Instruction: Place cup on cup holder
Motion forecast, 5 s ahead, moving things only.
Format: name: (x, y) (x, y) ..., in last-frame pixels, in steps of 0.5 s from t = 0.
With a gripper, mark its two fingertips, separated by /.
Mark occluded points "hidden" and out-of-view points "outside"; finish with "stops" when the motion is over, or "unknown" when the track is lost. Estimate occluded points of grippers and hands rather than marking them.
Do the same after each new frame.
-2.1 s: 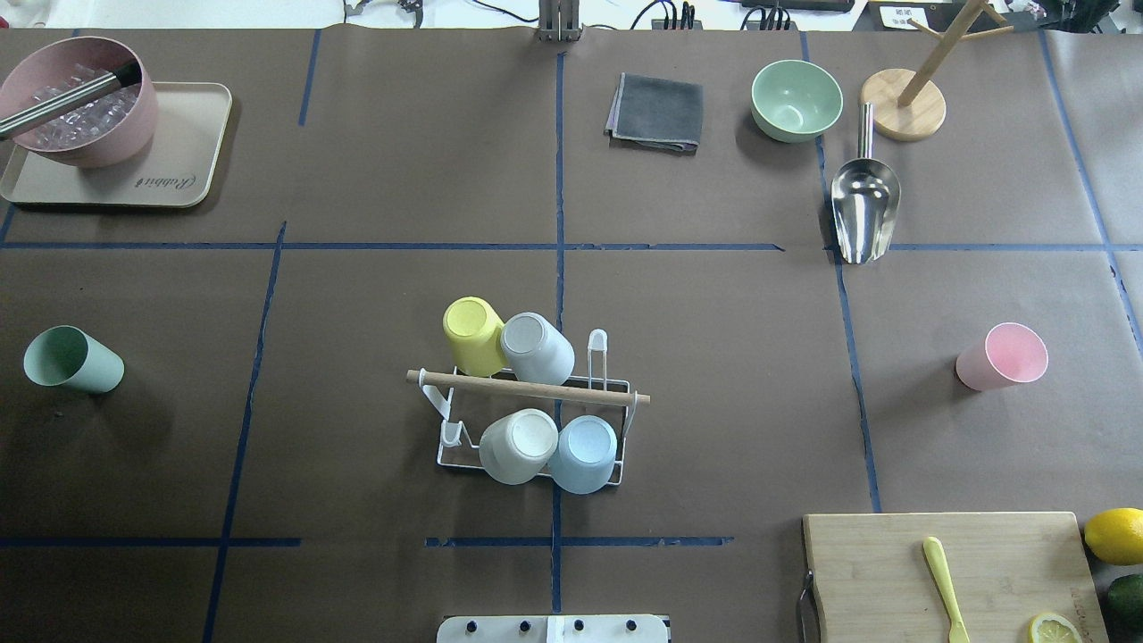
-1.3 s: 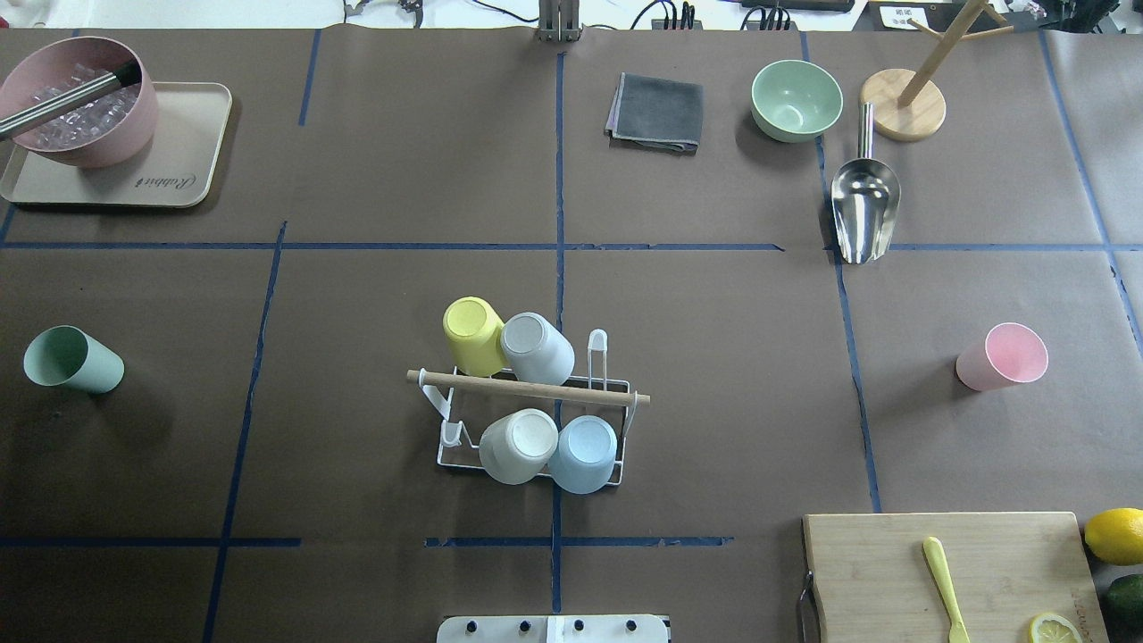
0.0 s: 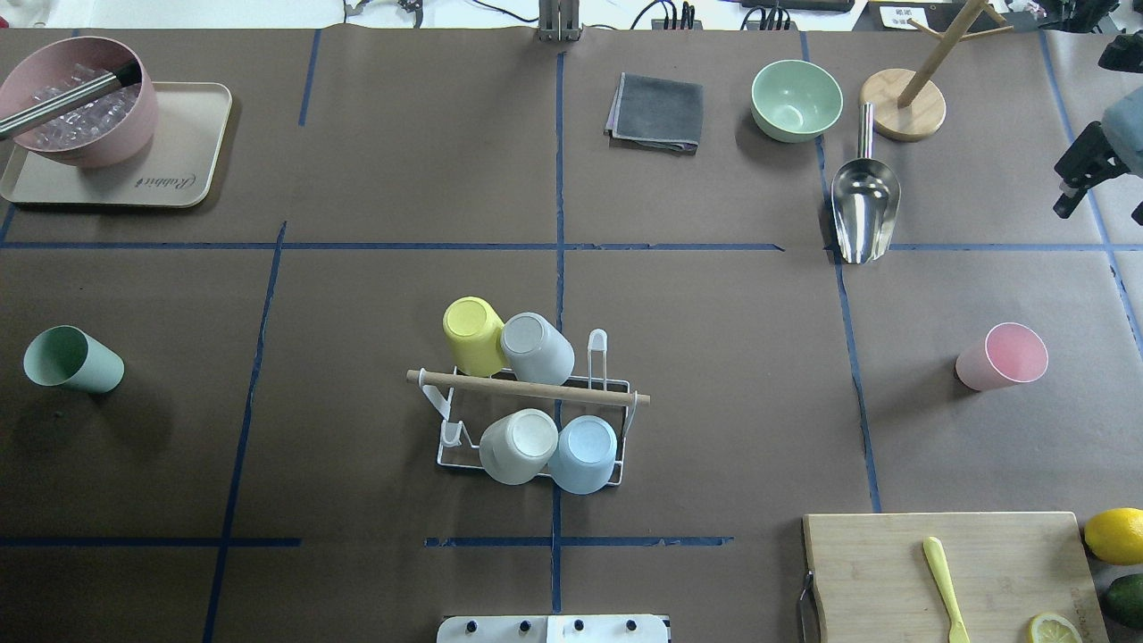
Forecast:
robot's left gripper: outside outside outside/(24, 228) (28, 275)/(94, 296) (33, 302)/(100, 322) (32, 309)/(99, 326) (49, 318)/(113, 335) (48, 337)/(113, 353) (33, 352)/(98, 367) (35, 361)/(100, 377) (36, 367)/(101, 383)
robot's right gripper: (1060, 218)/(1133, 224) (1022, 243)/(1095, 250) (988, 283)/(1058, 286) (979, 299)/(1047, 300) (972, 312)/(1039, 313) (968, 338)/(1034, 338) (965, 358)/(1030, 358) (964, 367)/(1029, 366) (961, 371)/(1024, 369) (960, 373)/(1019, 371) (963, 376)/(1008, 375)

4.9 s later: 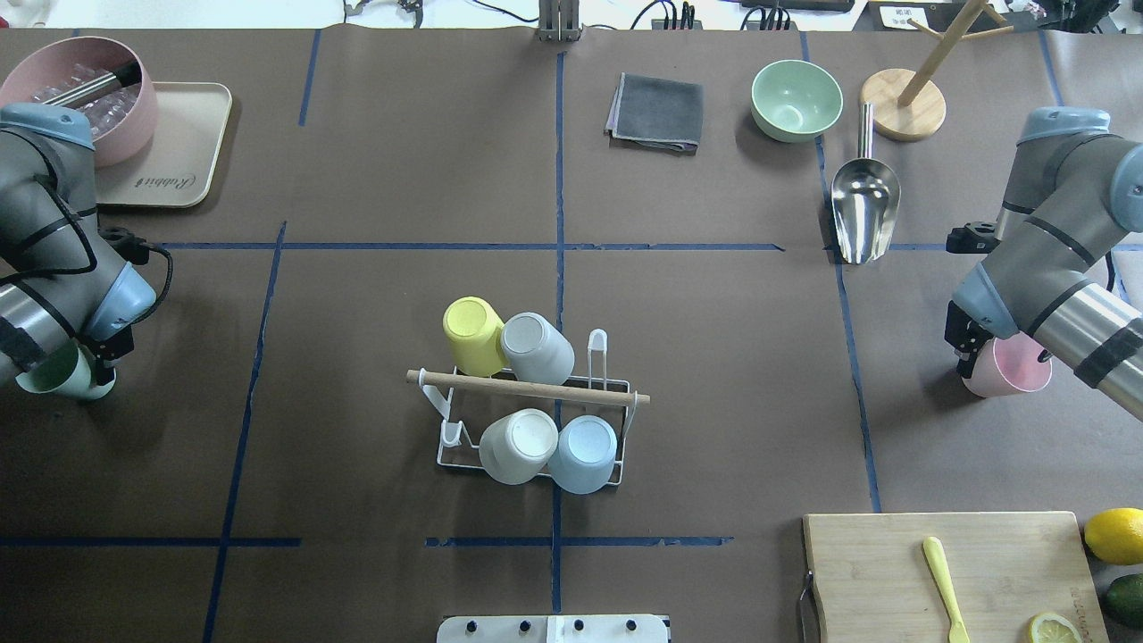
green cup: (64, 368) (61, 370) (69, 352) (95, 303) (174, 220) (239, 165) (283, 145) (327, 125) (380, 189) (410, 326) (406, 385)
pink cup: (1007, 364) (1001, 346) (1005, 286) (989, 240) (927, 219) (871, 197) (825, 174) (779, 151) (714, 142) (660, 155) (630, 179)
robot's left gripper: (36, 366)/(101, 381) (43, 376)/(93, 388) (52, 359)/(100, 370) (81, 297)/(124, 315) (167, 202)/(199, 232) (247, 127)/(271, 169) (307, 64)/(337, 110) (328, 52)/(363, 106) (392, 159)/(427, 218) (419, 296)/(447, 358) (411, 360)/(434, 421)
robot's right gripper: (963, 376)/(1012, 374) (957, 363)/(1002, 362) (964, 290)/(1009, 289) (939, 249)/(984, 246) (877, 231)/(915, 222) (831, 207)/(858, 188) (804, 184)/(823, 156) (764, 157)/(781, 120) (678, 160)/(699, 122) (630, 169)/(650, 130) (597, 186)/(613, 139)

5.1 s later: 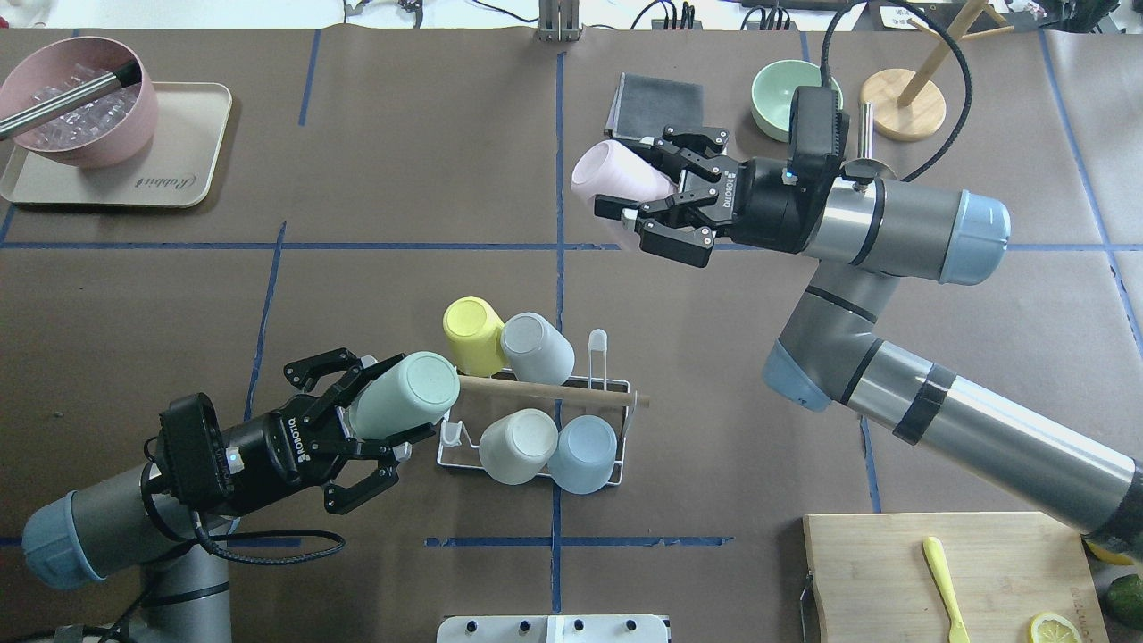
green cup: (404, 398) (421, 403) (430, 409) (435, 416) (439, 414) (442, 414) (446, 424) (449, 435) (452, 446) stops
pink cup: (621, 186) (586, 237) (560, 281) (560, 310) (570, 320) (581, 324) (586, 333) (590, 342) (595, 352) stops
robot's left gripper: (411, 363)/(434, 424) (429, 368)/(451, 430) (438, 377)/(460, 438) (441, 382)/(462, 441) (445, 382)/(466, 441) (448, 383)/(469, 441) (445, 380)/(468, 443) (429, 369)/(459, 448) (419, 342)/(452, 426) (400, 250)/(443, 329) (373, 168)/(427, 228)
robot's right gripper: (593, 201)/(607, 152) (555, 262)/(566, 209) (529, 310)/(539, 257) (536, 337)/(543, 284) (545, 345)/(551, 291) (556, 351)/(561, 296) (561, 357)/(565, 301) (571, 369)/(576, 292) (572, 337)/(577, 261) (567, 269)/(582, 200) (591, 214)/(620, 160)

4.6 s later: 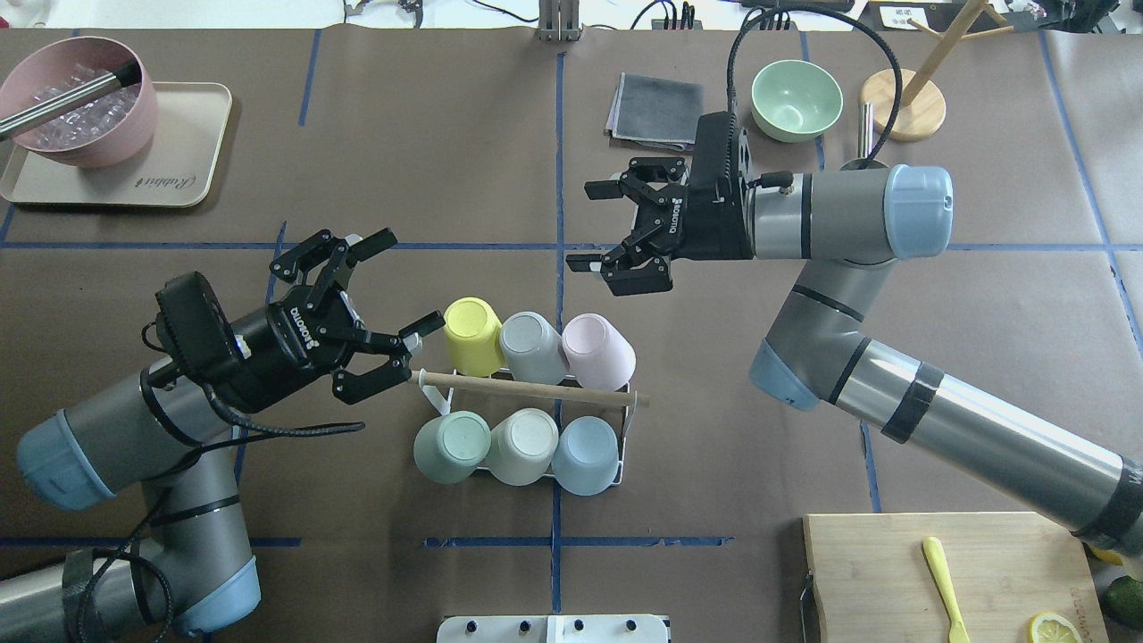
robot's left gripper: (397, 237)/(442, 313) (367, 159)/(422, 216) (305, 115)/(363, 164) (258, 146)/(317, 191) (138, 173)/(206, 203) outside/(74, 203) outside outside outside outside outside
robot's right gripper: (569, 259)/(586, 193) (595, 211)/(626, 159) (627, 218)/(667, 177) (678, 241)/(726, 208) (722, 252)/(776, 224) (798, 242)/(856, 220) (939, 221)/(1004, 213) (1081, 233)/outside outside outside outside

